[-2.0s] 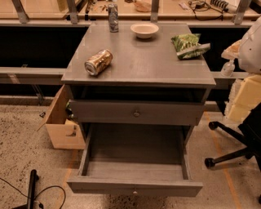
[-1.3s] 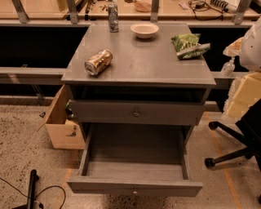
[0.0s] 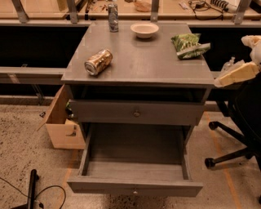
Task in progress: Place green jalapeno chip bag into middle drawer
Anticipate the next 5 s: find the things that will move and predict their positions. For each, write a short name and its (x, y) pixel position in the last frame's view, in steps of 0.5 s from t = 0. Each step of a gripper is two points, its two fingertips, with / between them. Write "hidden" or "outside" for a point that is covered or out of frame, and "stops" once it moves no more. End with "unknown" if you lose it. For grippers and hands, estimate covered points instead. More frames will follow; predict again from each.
green jalapeno chip bag: (190, 46) (190, 46) (190, 46) (190, 46) (190, 46) (190, 46) (190, 46) (187, 45) (184, 45) (180, 45) (178, 46)
white gripper with yellow fingers: (215, 84)/(242, 40) (212, 75)/(247, 37) (210, 71)/(247, 36) (200, 66)/(237, 36) (187, 61)/(223, 36) (183, 58)/(217, 37) (179, 55)/(211, 37) (181, 52)/(195, 43) (181, 48)/(187, 43) (180, 46)/(182, 42) (178, 46)/(180, 42)

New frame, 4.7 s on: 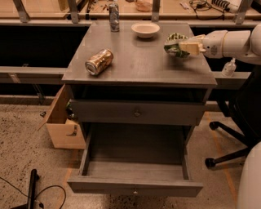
green jalapeno chip bag: (179, 45) (178, 46) (182, 41) (188, 40) (175, 69) (154, 99) (144, 113) (139, 122) (134, 137) (132, 144) (130, 149)
white gripper with yellow fingers: (179, 46)/(181, 42) (178, 46)/(180, 42) (184, 41)/(186, 37) (191, 40)/(194, 36) (179, 69)/(181, 65) (157, 99)/(159, 94) (147, 113)/(149, 109) (141, 123)/(144, 119) (136, 137)/(138, 133) (134, 144)/(136, 140) (131, 149)/(133, 145)

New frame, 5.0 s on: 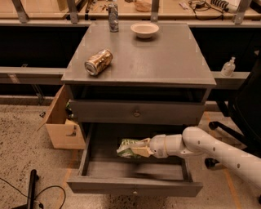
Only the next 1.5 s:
green jalapeno chip bag: (130, 149) (128, 157) (127, 162) (128, 164)
white gripper with yellow fingers: (131, 149)/(133, 145) (128, 153)/(133, 143) (131, 156)/(139, 141) (134, 158)/(146, 139)

